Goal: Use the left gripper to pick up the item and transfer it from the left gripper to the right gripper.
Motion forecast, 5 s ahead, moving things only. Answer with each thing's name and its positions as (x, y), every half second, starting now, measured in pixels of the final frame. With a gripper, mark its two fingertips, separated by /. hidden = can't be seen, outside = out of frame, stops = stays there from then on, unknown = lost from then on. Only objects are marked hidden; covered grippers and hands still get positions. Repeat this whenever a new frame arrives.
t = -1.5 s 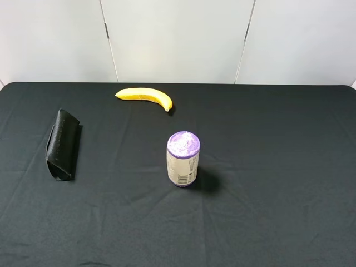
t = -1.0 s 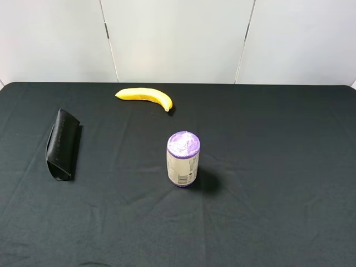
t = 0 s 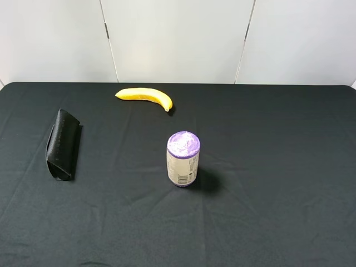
black leather glasses case: (63, 145) (63, 145) (63, 145) (63, 145) (63, 145) (63, 145) (64, 145) (64, 145) (56, 141) (35, 131) (23, 100)
left gripper: outside outside outside (7, 141)/(36, 135) (23, 158)/(74, 152) (35, 166)/(79, 159) (41, 166)/(76, 160) (47, 166)/(73, 160) (41, 161)/(61, 157) (16, 147)/(37, 149) (3, 109)/(15, 121)

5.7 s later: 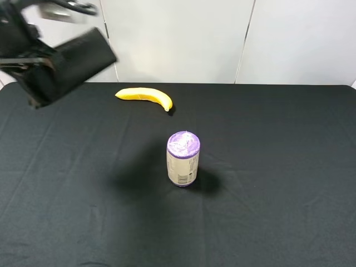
black leather glasses case: (68, 68) (110, 91) (151, 113) (162, 108) (173, 103) (185, 96) (195, 89) (198, 87) (198, 88) stops
left gripper: (40, 83)/(51, 98) (78, 100)/(83, 117) (115, 117)/(114, 135) (125, 113)/(123, 130) (134, 108)/(132, 126) (146, 103)/(143, 120) (157, 98)/(154, 115) (161, 96)/(159, 114) (165, 93)/(162, 117) (173, 86)/(169, 124) (112, 42)/(118, 97)
right gripper: outside outside (355, 153)/(344, 123) (298, 135)/(292, 110) (240, 116)/(240, 97) (200, 104)/(207, 88) (193, 100)/(201, 86) (199, 96)/(204, 85) (204, 94)/(206, 85) stops

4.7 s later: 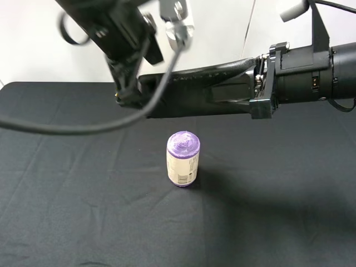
black leather glasses case: (197, 90) (199, 91) (200, 92) (201, 92) (203, 92) (204, 91) (204, 91) (205, 90) (220, 83) (274, 65) (288, 104)
left gripper: (158, 62)/(142, 107) (80, 35)/(98, 94) (6, 28)/(42, 88) outside outside outside outside outside outside outside outside
right gripper: (206, 95)/(207, 86) (206, 96)/(208, 88) (207, 97)/(208, 88) (208, 97)/(210, 88) (210, 96)/(211, 88) (211, 96)/(212, 87) (211, 96)/(212, 87) (212, 95)/(213, 86) (224, 87)/(226, 79) (267, 73)/(274, 63) (276, 113)/(285, 102)

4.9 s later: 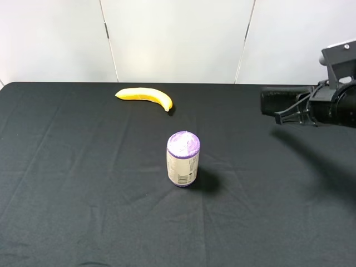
black leather glasses case: (289, 103) (284, 110) (278, 118) (284, 145) (286, 152) stops
right gripper: (277, 112)/(285, 101) (273, 119)/(281, 108) (269, 126)/(277, 114) (264, 127)/(275, 113) (259, 111)/(274, 96) (255, 90)/(273, 74) (266, 64)/(285, 47) (281, 74)/(304, 53) (341, 80)/(348, 61) outside outside

